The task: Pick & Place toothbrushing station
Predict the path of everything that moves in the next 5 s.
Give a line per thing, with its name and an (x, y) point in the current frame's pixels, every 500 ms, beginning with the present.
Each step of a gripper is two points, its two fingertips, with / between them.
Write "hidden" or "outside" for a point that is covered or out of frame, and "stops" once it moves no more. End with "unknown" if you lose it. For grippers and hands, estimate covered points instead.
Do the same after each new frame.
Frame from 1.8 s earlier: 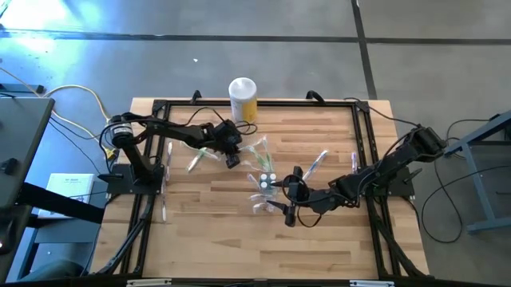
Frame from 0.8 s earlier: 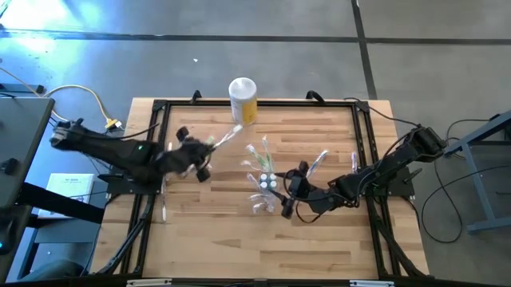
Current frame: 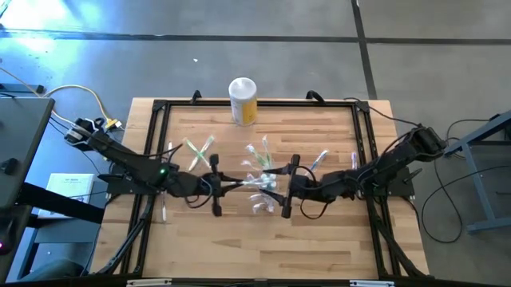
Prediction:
green wrapped toothbrush: (256, 182) (256, 182) (263, 181) (285, 163) (283, 166) (280, 166) (277, 165) stops
robot's left gripper: (244, 182)/(244, 182) (245, 180)/(245, 183) (245, 175)/(245, 188) (245, 174)/(245, 189) (239, 173)/(240, 188) (206, 175)/(210, 187) (182, 179)/(189, 189) (179, 184)/(187, 194) (160, 195)/(171, 200) (157, 203)/(169, 207) (156, 207)/(167, 211)
robot's right gripper: (260, 190)/(263, 173) (260, 185)/(261, 179) (268, 187)/(269, 186) (288, 168)/(288, 167) (274, 164)/(274, 164) (273, 165)/(273, 164) (271, 167)/(274, 163) (264, 170)/(267, 158) (262, 178)/(265, 164) (263, 181)/(265, 167) (263, 184)/(265, 170)

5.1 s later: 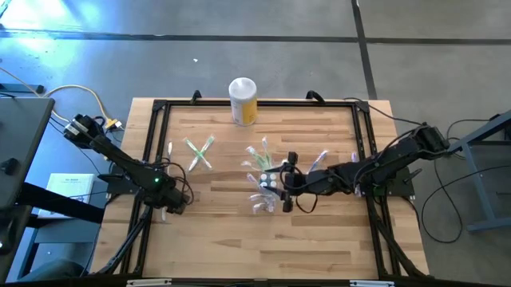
pink wrapped toothbrush: (164, 199) (169, 198) (190, 195) (206, 198) (218, 209) (228, 215) (242, 211) (245, 210) (248, 208) (257, 211) (266, 214)
robot's left gripper: (157, 208)/(168, 212) (167, 212)/(170, 213) (186, 213)/(186, 213) (203, 205)/(203, 206) (221, 215)/(221, 216) (238, 215)/(238, 215) (249, 211)/(249, 212) (250, 211)/(250, 212) (249, 209)/(249, 210) (250, 205)/(249, 215) (246, 208)/(244, 221)
robot's right gripper: (263, 185)/(265, 172) (264, 188)/(265, 174) (264, 189)/(265, 175) (267, 207)/(266, 193) (270, 221)/(266, 206) (270, 220)/(265, 206) (264, 209)/(263, 193) (255, 212)/(253, 196) (245, 213)/(244, 203) (247, 216)/(247, 216) (263, 241)/(263, 240)

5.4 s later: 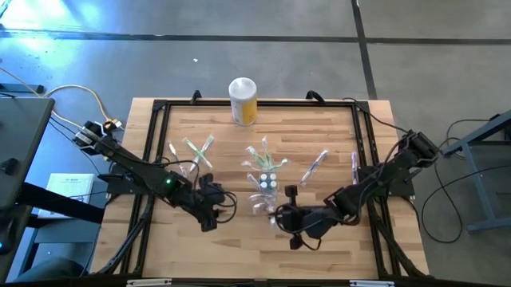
pink wrapped toothbrush: (274, 217) (261, 206) (259, 201) (260, 199) stops
robot's left gripper: (226, 199)/(227, 211) (216, 189)/(219, 201) (218, 190)/(220, 201) (219, 188)/(221, 199) stops
robot's right gripper: (269, 218)/(269, 217) (258, 205)/(258, 204) (258, 197)/(258, 197) (262, 197)/(262, 196) (262, 198)/(263, 195) (266, 197)/(266, 187) (285, 193)/(287, 185) (318, 173)/(325, 170) (316, 162)/(324, 160) (313, 170)/(321, 168) (311, 168)/(319, 166)

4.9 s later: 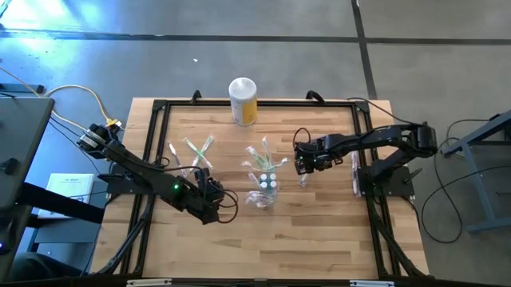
green wrapped toothbrush: (276, 166) (276, 166) (276, 166) (276, 166) (276, 166) (276, 166) (276, 166) (276, 166) (274, 165) (268, 163) (266, 161)
blue wrapped toothbrush: (311, 167) (311, 167) (312, 167) (312, 167) (311, 166) (313, 164) (315, 161) (299, 159) (272, 163) (259, 160) (261, 161)
robot's right gripper: (311, 168)/(318, 166) (311, 168)/(319, 167) (311, 166)/(319, 166) (311, 169)/(319, 168) (313, 169)/(318, 168) (317, 163)/(317, 163) (320, 164)/(320, 164) (300, 162)/(300, 162) (271, 164)/(271, 164) (260, 161)/(260, 161) (269, 160)/(269, 160)

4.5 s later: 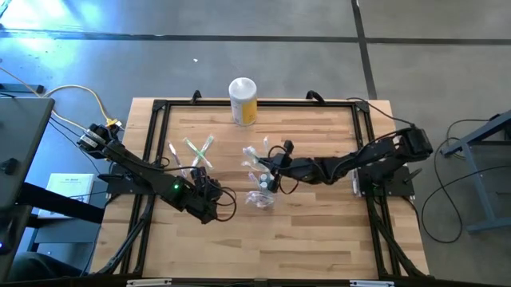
robot's right gripper: (260, 161)/(260, 161) (269, 160)/(269, 160) (265, 162)/(265, 162) (266, 164)/(266, 164) (265, 168)/(266, 165) (265, 171)/(268, 163) (270, 172)/(273, 162) (280, 174)/(282, 164) (296, 170)/(299, 159) (316, 164)/(324, 158) (335, 163)/(346, 162)

